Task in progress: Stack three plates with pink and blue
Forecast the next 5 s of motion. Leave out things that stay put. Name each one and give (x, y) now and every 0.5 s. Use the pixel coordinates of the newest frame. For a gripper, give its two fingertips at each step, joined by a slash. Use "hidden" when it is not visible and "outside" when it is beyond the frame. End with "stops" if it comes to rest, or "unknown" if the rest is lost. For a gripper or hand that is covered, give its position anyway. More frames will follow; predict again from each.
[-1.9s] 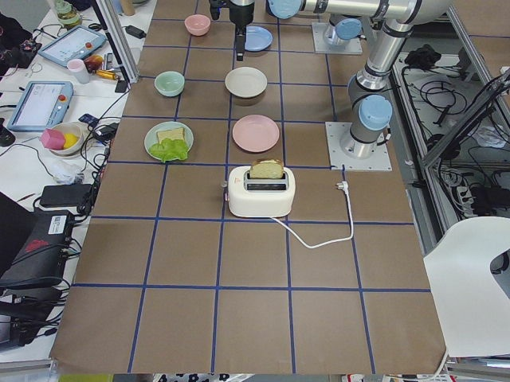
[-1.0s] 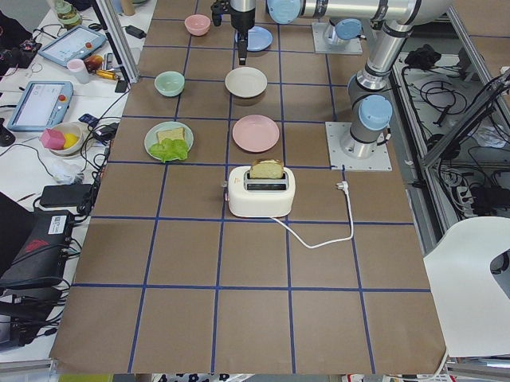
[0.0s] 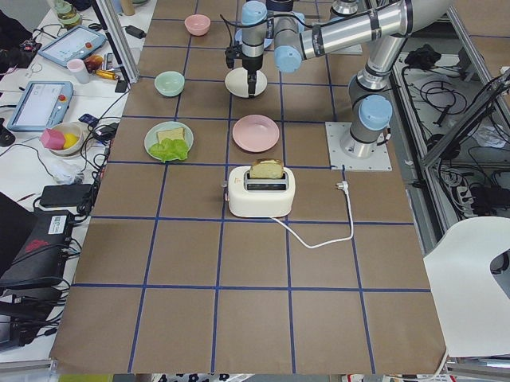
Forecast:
pink plate: (256, 133) (256, 133) (256, 133) (256, 133) (256, 133) (256, 133) (256, 133) (256, 133) (256, 133) (254, 131) (248, 123)
blue plate: (253, 38) (253, 38) (253, 38) (253, 38) (253, 38) (250, 36) (246, 31) (244, 29) (243, 26) stops
robot's left gripper: (251, 98)/(251, 83) (256, 106)/(255, 92) (256, 112)/(255, 100) (258, 114)/(257, 105) (260, 117)/(260, 108) (261, 117)/(261, 109) (259, 118)/(260, 110) (258, 119)/(259, 112) (258, 119)/(258, 115) (257, 119)/(257, 118) (252, 115)/(253, 115)
robot's right gripper: (248, 4)/outside (256, 19)/(258, 11) (257, 29)/(259, 21) (255, 33)/(257, 25) (255, 33)/(256, 31) (252, 28)/(252, 28) (247, 21)/(247, 21) (245, 20)/(245, 20) (245, 18)/(245, 17) (243, 13)/(244, 13) (243, 12)/(243, 12)

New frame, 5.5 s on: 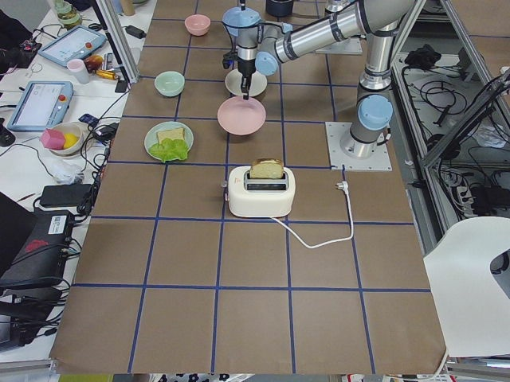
pink plate: (241, 115) (238, 101) (236, 90) (237, 83) (240, 79) (244, 76) stops
robot's left gripper: (246, 100)/(246, 100) (242, 86)/(242, 86) (239, 77)/(239, 76) (237, 70)/(237, 69) (238, 66)/(238, 66) stops

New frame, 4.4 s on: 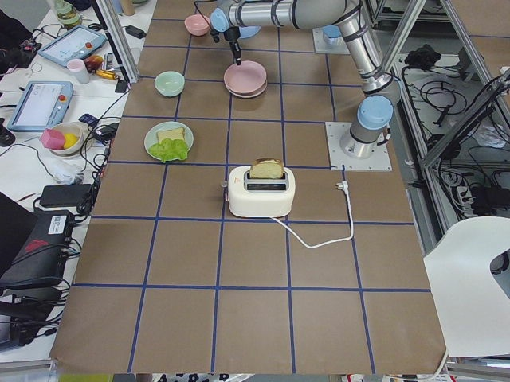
blue plate: (242, 23) (243, 24) (243, 24) (243, 29) (243, 36) (240, 45) (239, 55) (239, 64) (240, 73) stops
robot's left gripper: (239, 66)/(239, 66) (240, 67)/(240, 66) (241, 65)/(239, 61) (240, 57)/(236, 50) (233, 51)/(231, 43) (223, 52)/(225, 42) (223, 67)/(227, 55) (227, 73)/(232, 59) (230, 70)/(236, 56) stops
robot's right gripper: (244, 14)/(244, 13) (244, 14)/(244, 14) (244, 14)/(244, 14) (244, 16)/(244, 15) (246, 26)/(246, 26) (243, 35)/(243, 35) (245, 47)/(246, 46) (246, 56)/(247, 56) (246, 63)/(247, 62) (244, 64)/(248, 60) (237, 51)/(242, 42)

